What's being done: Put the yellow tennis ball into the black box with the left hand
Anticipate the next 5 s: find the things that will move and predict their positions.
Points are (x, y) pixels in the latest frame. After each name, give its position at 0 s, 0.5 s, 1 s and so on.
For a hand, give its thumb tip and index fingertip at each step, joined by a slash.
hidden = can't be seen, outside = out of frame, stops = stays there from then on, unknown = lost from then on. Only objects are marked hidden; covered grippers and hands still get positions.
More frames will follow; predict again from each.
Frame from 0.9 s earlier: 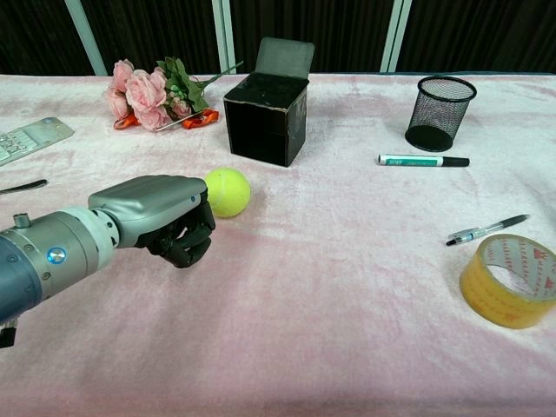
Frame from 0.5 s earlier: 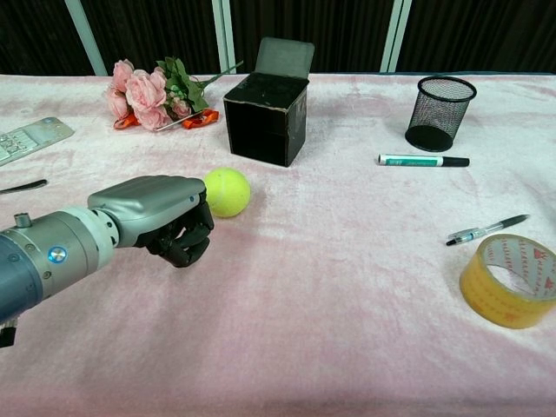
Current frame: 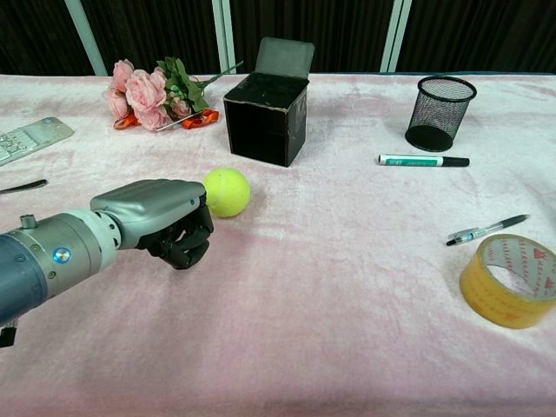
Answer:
yellow tennis ball: (226, 192) (226, 192) (228, 189) (234, 179) (243, 158) (254, 142) (263, 130) (263, 127) stops
silver and black robot hand: (206, 243)/(177, 247) (211, 243)/(183, 247) (219, 233)/(193, 235) (229, 219)/(206, 220) (241, 199)/(222, 197) (249, 181)/(233, 179) (265, 168)/(249, 165) (268, 163)/(253, 160) (269, 162)/(255, 159) (269, 165)/(255, 162) (263, 168)/(249, 166)

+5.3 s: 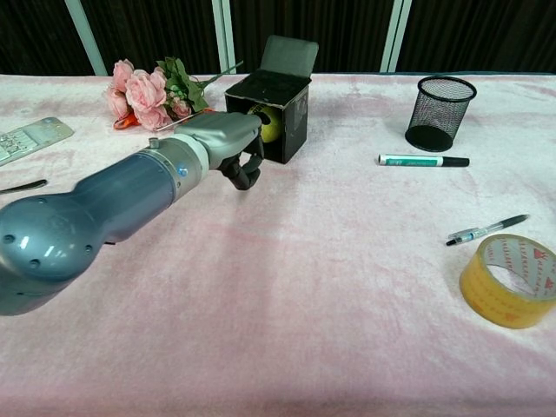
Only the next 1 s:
silver and black robot hand: (258, 171)/(242, 170) (176, 175)/(169, 168) outside

